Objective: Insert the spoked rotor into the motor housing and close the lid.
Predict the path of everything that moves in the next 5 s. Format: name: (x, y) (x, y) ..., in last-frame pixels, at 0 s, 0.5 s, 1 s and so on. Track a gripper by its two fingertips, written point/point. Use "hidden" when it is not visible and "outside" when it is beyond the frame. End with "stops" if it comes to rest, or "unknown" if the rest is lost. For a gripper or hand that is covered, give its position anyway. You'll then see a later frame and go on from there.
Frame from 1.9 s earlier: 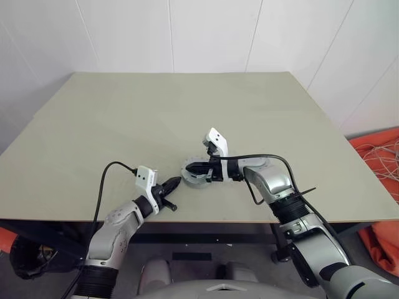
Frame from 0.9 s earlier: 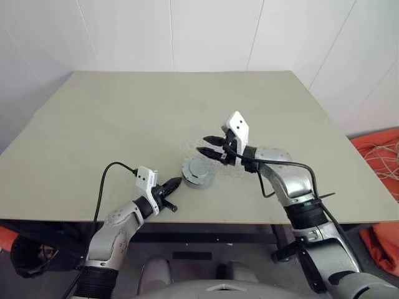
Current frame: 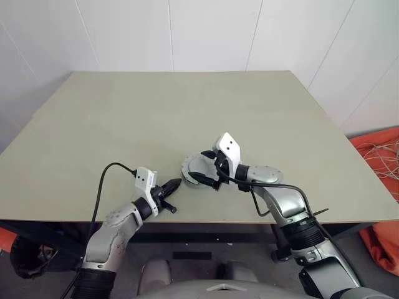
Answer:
left gripper: (180, 178)/(181, 179) (180, 180)/(181, 181) (176, 174)/(178, 176) (188, 164)/(189, 166) (185, 160)/(193, 167) (185, 153)/(189, 157) (187, 153)/(189, 154) (192, 163)/(193, 165) (194, 163)/(196, 165) stops
right gripper: (188, 173)/(200, 153) (188, 174)/(199, 158) (188, 174)/(198, 158) (188, 174)/(198, 158) (188, 174)/(197, 158) (186, 175)/(196, 158) (186, 175)/(196, 158) (186, 175)/(196, 158) (192, 174)/(204, 155) (213, 159)/(228, 142) (216, 156)/(231, 154)

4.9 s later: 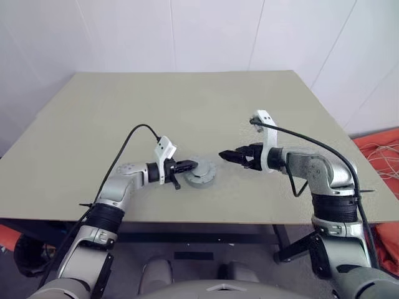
gray round lid: (201, 167) (201, 167) (200, 167) (200, 167) (197, 167) (195, 166) (195, 165) (195, 160) (200, 151) (190, 142) (186, 141)
gray round motor housing: (201, 172) (201, 172) (200, 172) (200, 172) (196, 171) (195, 170) (195, 170) (195, 164) (199, 156) (190, 148) (186, 146)
left gripper: (197, 163)/(198, 165) (198, 163)/(199, 165) (197, 163)/(198, 165) (196, 163)/(198, 165) (196, 162)/(197, 164) (195, 160)/(197, 162) (196, 160)/(197, 162) (179, 150)/(180, 151) (166, 161)/(166, 165) (171, 154)/(172, 166) (174, 146)/(176, 163)
right gripper: (218, 154)/(234, 150) (209, 166)/(219, 169) (207, 164)/(219, 175) (201, 164)/(214, 177) (196, 163)/(205, 179) (195, 165)/(202, 178) (195, 165)/(202, 177) (196, 159)/(202, 172) (199, 152)/(205, 165) (191, 144)/(198, 158) (187, 142)/(195, 157)

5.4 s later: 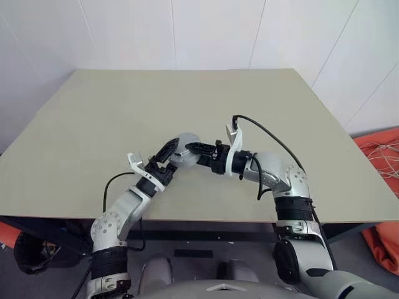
gray round lid: (186, 145) (186, 147) (184, 150) (163, 146) (129, 144) (111, 151) (107, 158) (107, 161) stops
gray round motor housing: (186, 150) (186, 152) (184, 155) (163, 151) (130, 149) (112, 155) (107, 162) (108, 165) (108, 165) stops
left gripper: (179, 138)/(179, 162) (183, 145)/(180, 164) (182, 147)/(179, 166) (160, 142)/(160, 160) (127, 141)/(129, 157) (108, 146)/(112, 161) (103, 151)/(107, 166) (102, 158)/(107, 173) (135, 150)/(132, 166) (162, 150)/(146, 158) (167, 160)/(145, 157)
right gripper: (185, 146)/(193, 161) (186, 149)/(193, 163) (191, 141)/(198, 159) (200, 141)/(209, 159) (201, 135)/(209, 151) (198, 131)/(205, 145) (197, 132)/(205, 146) (195, 134)/(204, 147) (199, 138)/(207, 148) (205, 146)/(218, 147) (210, 154)/(227, 146)

